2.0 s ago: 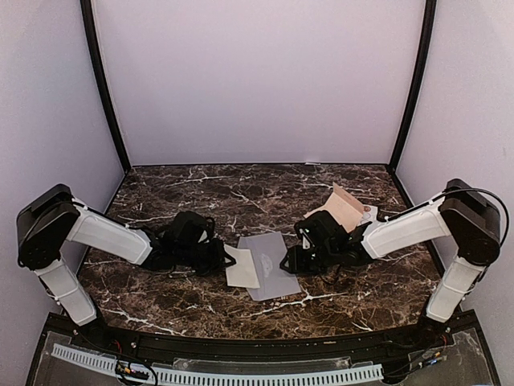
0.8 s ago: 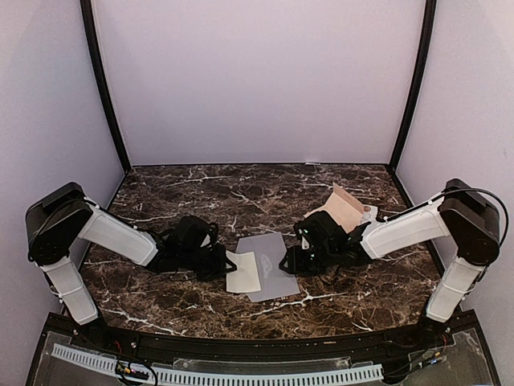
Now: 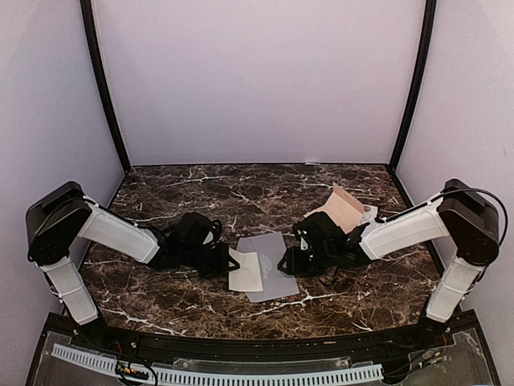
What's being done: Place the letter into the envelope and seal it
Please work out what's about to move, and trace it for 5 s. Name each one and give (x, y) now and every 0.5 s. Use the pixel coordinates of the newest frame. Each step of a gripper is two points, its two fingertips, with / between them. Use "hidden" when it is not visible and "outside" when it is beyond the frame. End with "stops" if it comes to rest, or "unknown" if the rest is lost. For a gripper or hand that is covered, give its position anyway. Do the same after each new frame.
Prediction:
grey envelope: (263, 268) (261, 268) (261, 269) (259, 270) (257, 272) (252, 271) stops
robot's left gripper: (238, 266)/(238, 266) (240, 267)/(240, 267) (241, 267)/(242, 267) (247, 269)/(247, 269) (248, 273)/(248, 272) (235, 265)/(250, 263) (226, 263)/(240, 262) (224, 272)/(234, 271) (225, 277)/(232, 277) (227, 278)/(232, 278) (230, 279)/(233, 279)
robot's right gripper: (279, 266)/(291, 268) (277, 267)/(289, 268) (277, 267)/(289, 269) (274, 268)/(286, 270) (274, 268)/(286, 270) (279, 265)/(291, 267) (277, 266)/(289, 268) (275, 272)/(287, 275) (276, 276)/(286, 278) (274, 278)/(281, 279) (273, 279)/(279, 280)

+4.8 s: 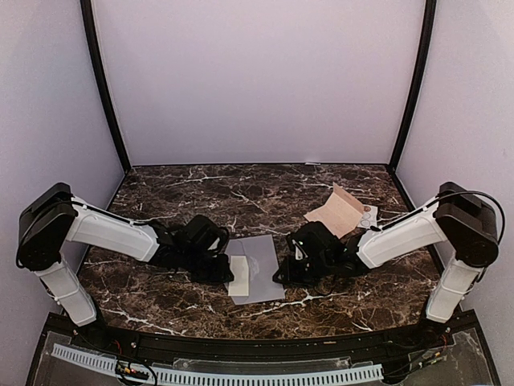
folded cream letter: (246, 275) (250, 276) (254, 277) (252, 278) (253, 278) (255, 277) stops
robot's left gripper: (229, 279)/(233, 278) (234, 281)/(238, 280) (239, 281)/(243, 281) (231, 277)/(241, 275) (234, 281)/(238, 280) (237, 281)/(240, 281) (240, 281)/(242, 280) (243, 281)/(243, 281) (245, 281)/(245, 281) (245, 281)/(246, 281) (238, 274)/(245, 273)

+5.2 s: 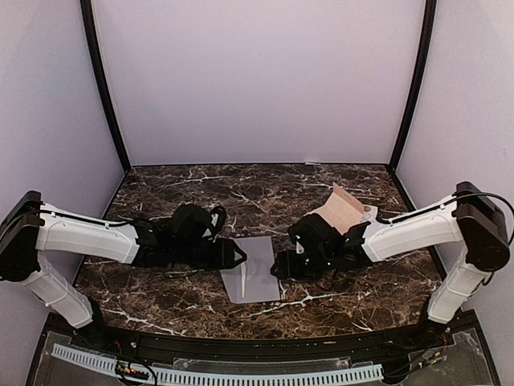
creased tan lined sheet: (337, 213) (337, 213) (337, 213) (337, 213) (337, 213) (337, 213) (337, 213) (337, 210) (311, 193) (259, 199) (233, 213)
robot's left gripper: (231, 259)/(245, 257) (188, 211)/(210, 207) (128, 197)/(149, 188) (120, 194)/(143, 187) (118, 195)/(141, 188) (120, 198)/(143, 191) (121, 198)/(144, 191) (123, 195)/(145, 189) (149, 185)/(167, 183) (182, 181)/(191, 185) (213, 191)/(216, 203)
robot's right gripper: (272, 271)/(292, 272) (301, 235)/(330, 234) (341, 203)/(370, 206) (364, 198)/(389, 204) (370, 194)/(390, 202) (355, 206)/(371, 209) (355, 207)/(364, 208) (357, 206)/(358, 206) (336, 180)/(336, 180) (276, 178)/(277, 178) (267, 194)/(268, 193)

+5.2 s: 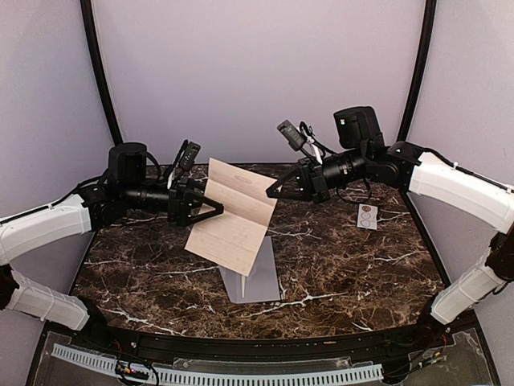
creased tan lined sheet: (233, 216) (233, 211) (234, 207) (234, 213) (237, 223) (239, 234) (242, 236) (245, 228) (245, 225) (243, 222) (244, 228)
robot's left gripper: (220, 199)/(222, 209) (218, 213)/(219, 218) (217, 213)/(217, 213) (225, 203)/(225, 203) (232, 221)/(232, 221) (232, 228)/(232, 228) (232, 222)/(232, 229) (205, 181)/(210, 197) (231, 196)/(235, 211) (235, 206)/(235, 206) (235, 207)/(235, 207)
robot's right gripper: (267, 194)/(267, 193) (268, 189)/(268, 188) (273, 190)/(277, 181) (276, 180)/(285, 166) (250, 219)/(257, 209) (241, 234)/(243, 228) (240, 230)/(240, 230) (246, 222)/(246, 222) (245, 222)/(245, 222) (245, 220)/(245, 218) (244, 218)/(244, 218)

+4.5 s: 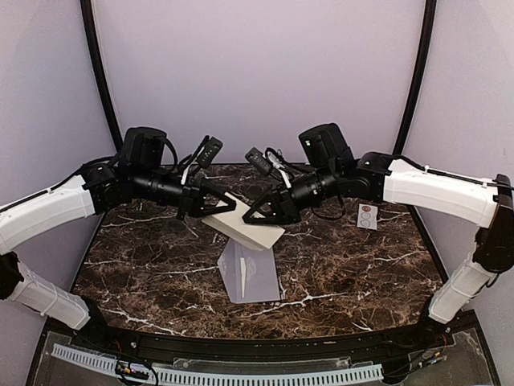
creased tan lined sheet: (243, 222) (245, 227) (251, 197) (246, 173) (241, 178) (240, 184) (241, 189) (242, 194) (245, 194) (245, 193) (241, 199)
robot's left gripper: (235, 206)/(235, 206) (235, 204)/(236, 208) (206, 174)/(210, 190) (236, 191)/(234, 206) (242, 182)/(240, 187) (239, 177)/(239, 177) (239, 184)/(239, 184) (241, 191)/(241, 191) (241, 196)/(242, 198) (240, 195)/(240, 195) (237, 199)/(237, 199)
robot's right gripper: (244, 220)/(246, 216) (243, 217)/(243, 217) (256, 188)/(256, 188) (256, 165)/(256, 165) (251, 169)/(251, 168) (254, 167)/(254, 167) (254, 181)/(256, 178) (251, 192)/(251, 191) (257, 189)/(257, 189) (257, 190)/(257, 189) (257, 193)/(263, 189)

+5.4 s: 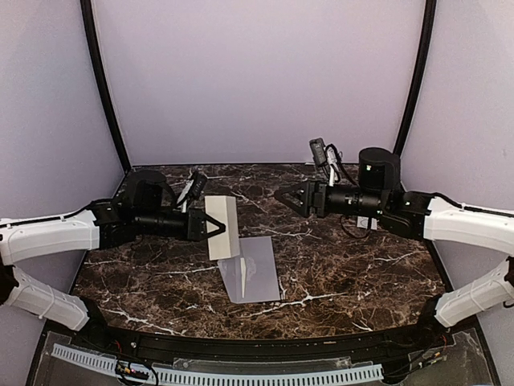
creased tan lined sheet: (222, 228) (226, 245) (228, 256) (230, 255) (228, 256) (226, 260) (224, 264) stops
robot's left gripper: (224, 228)/(224, 228) (229, 247)/(229, 247) (230, 255)/(230, 255) (233, 256)/(233, 256) (227, 255)/(227, 255) (220, 262)/(221, 262) (217, 265)/(217, 265) (217, 270)/(217, 270) stops
robot's right gripper: (275, 194)/(289, 191) (269, 221)/(287, 222) (265, 240)/(284, 242) (264, 246)/(283, 247) (263, 250)/(283, 251) (263, 253)/(284, 254) (263, 260)/(282, 261) (260, 265)/(279, 265) (259, 266)/(277, 267) stops

